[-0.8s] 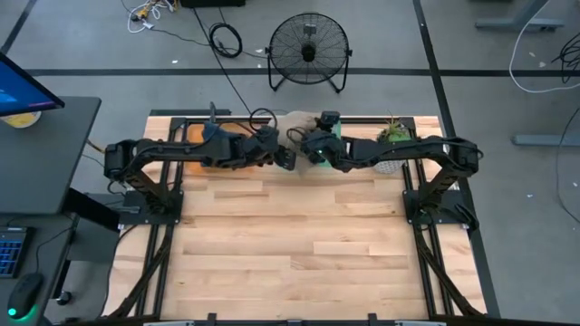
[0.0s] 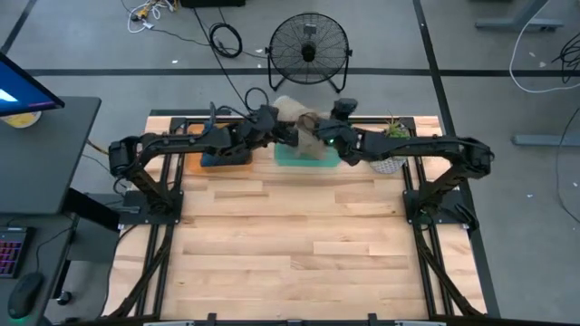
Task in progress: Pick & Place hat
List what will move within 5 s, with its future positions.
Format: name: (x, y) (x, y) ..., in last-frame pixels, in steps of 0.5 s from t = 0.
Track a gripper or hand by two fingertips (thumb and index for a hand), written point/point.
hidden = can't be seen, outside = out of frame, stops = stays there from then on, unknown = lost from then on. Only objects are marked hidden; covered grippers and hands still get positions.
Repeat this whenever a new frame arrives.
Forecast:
beige hat: (303, 126) (304, 121) (309, 135) stops
human hand: outside outside outside (0, 302)/(5, 291) (0, 295)/(14, 281) (0, 296)/(16, 281) stops
robot's left gripper: (293, 122)/(293, 122) (295, 111)/(295, 111) (307, 141)/(308, 142) (302, 146)/(305, 147) (296, 135)/(298, 136) (285, 129)/(288, 130) (285, 142)/(287, 142) (273, 131)/(273, 131) (241, 145)/(241, 145) (234, 165)/(234, 165) (228, 173)/(228, 173)
robot's right gripper: (331, 111)/(335, 102) (357, 95)/(360, 90) (346, 109)/(348, 107) (326, 122)/(326, 122) (317, 121)/(317, 121) (312, 131)/(312, 131) (319, 144)/(319, 144) (334, 132)/(334, 131) (354, 148)/(354, 148) (363, 162)/(363, 162) (373, 163)/(373, 163)

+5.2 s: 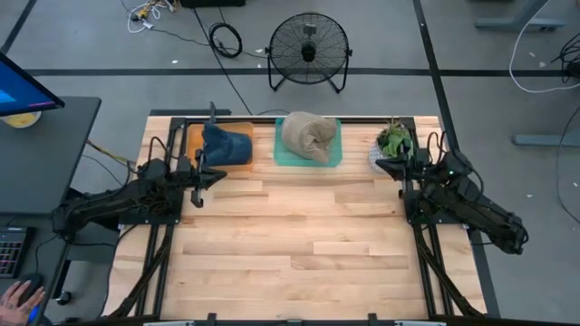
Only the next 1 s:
robot's left gripper: (227, 174)/(227, 174) (228, 177)/(228, 177) (232, 184)/(232, 185)
robot's right gripper: (375, 162)/(375, 162) (365, 165)/(365, 165) (362, 173)/(362, 173)

